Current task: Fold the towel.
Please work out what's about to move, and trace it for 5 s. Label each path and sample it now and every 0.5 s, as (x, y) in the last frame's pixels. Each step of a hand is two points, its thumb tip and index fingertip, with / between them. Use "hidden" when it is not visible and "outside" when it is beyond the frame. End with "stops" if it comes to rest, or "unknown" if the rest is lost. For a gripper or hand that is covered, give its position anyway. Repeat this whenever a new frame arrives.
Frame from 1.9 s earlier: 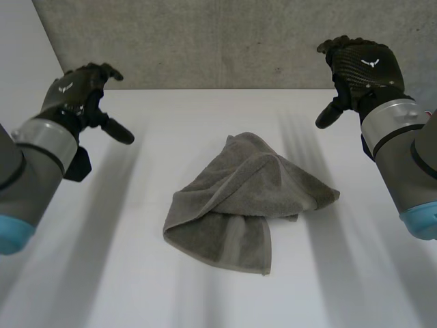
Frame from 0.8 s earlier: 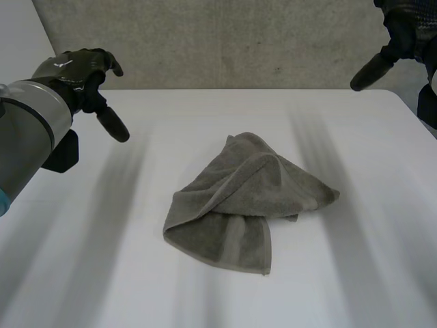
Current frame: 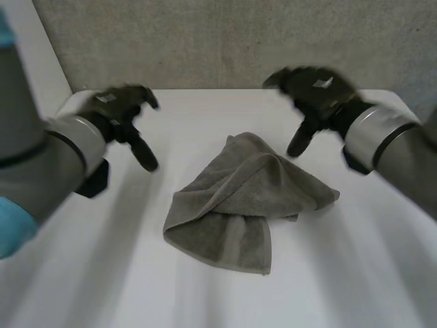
gray towel: (243, 202) (243, 202) (243, 185) (248, 198) (234, 106) (228, 170) (225, 196) (225, 196) (229, 196) (239, 200) (244, 180)
left robot hand: (154, 168)/(156, 107) (184, 245)/(192, 195) (179, 174)/(184, 143) (172, 157)/(181, 132) (150, 91)/(157, 68) (177, 166)/(189, 142) (182, 204)/(196, 160) (166, 235)/(174, 187) (158, 225)/(167, 208) (174, 239)/(185, 218) (167, 161)/(171, 142)
right robot hand: (292, 154)/(265, 85) (266, 208)/(238, 159) (264, 186)/(237, 152) (271, 178)/(244, 153) (301, 80)/(279, 56) (292, 164)/(259, 135) (285, 189)/(252, 153) (280, 186)/(257, 158) (300, 180)/(283, 159) (318, 190)/(302, 170) (317, 140)/(300, 120)

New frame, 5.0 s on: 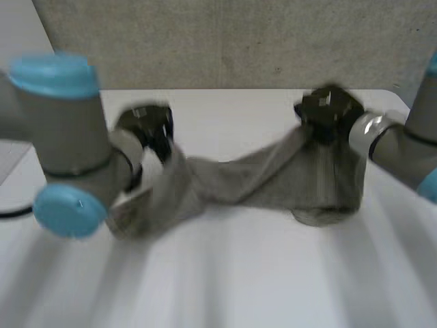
gray towel: (244, 180) (264, 54) (259, 174) (261, 179) (262, 180) (263, 180) (266, 168) (243, 153) (237, 36) (234, 94) (233, 159)
left robot hand: (167, 161)/(171, 142) outside (156, 184)/(171, 132) (140, 152)/(151, 84) (156, 186)/(164, 129) (172, 221)/(177, 175) (162, 182)/(165, 163) (139, 89)/(144, 71) outside outside (145, 185)/(148, 169)
right robot hand: (317, 140)/(300, 120) outside (336, 219)/(314, 191) (359, 194)/(345, 166) (359, 195)/(346, 166) (359, 196)/(346, 167) (373, 168)/(360, 138) (365, 120)/(346, 96) outside outside (327, 203)/(308, 180)

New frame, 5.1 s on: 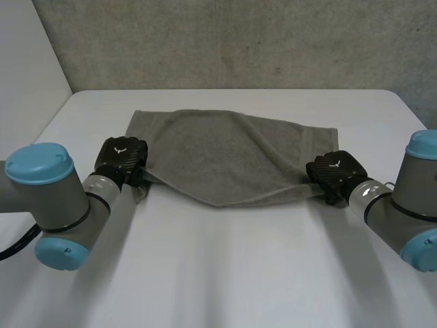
gray towel: (234, 158) (234, 154) (239, 152) (240, 145) (242, 110) (246, 56) (246, 37) (232, 154) (232, 157) (232, 155) (233, 149)
left robot hand: (141, 184)/(145, 169) (130, 180)/(134, 165) (134, 187)/(132, 161) (122, 170)/(123, 151) outside outside outside (137, 186)/(143, 168) (126, 184)/(132, 167) (119, 179)/(125, 163) (118, 174)/(123, 157)
right robot hand: (330, 202)/(312, 179) (338, 202)/(320, 178) (354, 178)/(342, 156) (359, 162)/(347, 141) outside outside outside (341, 206)/(322, 180) (343, 206)/(324, 182) (346, 206)/(327, 182) (358, 193)/(341, 168)

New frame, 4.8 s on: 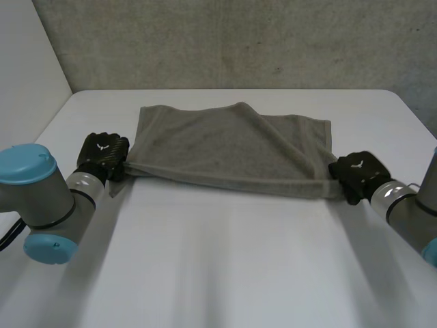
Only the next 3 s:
gray towel: (232, 152) (236, 143) (235, 145) (234, 163) (236, 172) (232, 172) (231, 173)
left robot hand: (120, 179)/(125, 163) (115, 166)/(120, 149) (101, 144)/(105, 126) (94, 134)/(100, 117) (116, 151)/(123, 137) (121, 144)/(129, 110) (121, 158)/(128, 109)
right robot hand: (352, 202)/(333, 176) (369, 179)/(354, 156) (390, 156)/(374, 134) (392, 145)/(373, 124) (360, 149)/(344, 129) (348, 143)/(333, 109) (354, 172)/(333, 122)

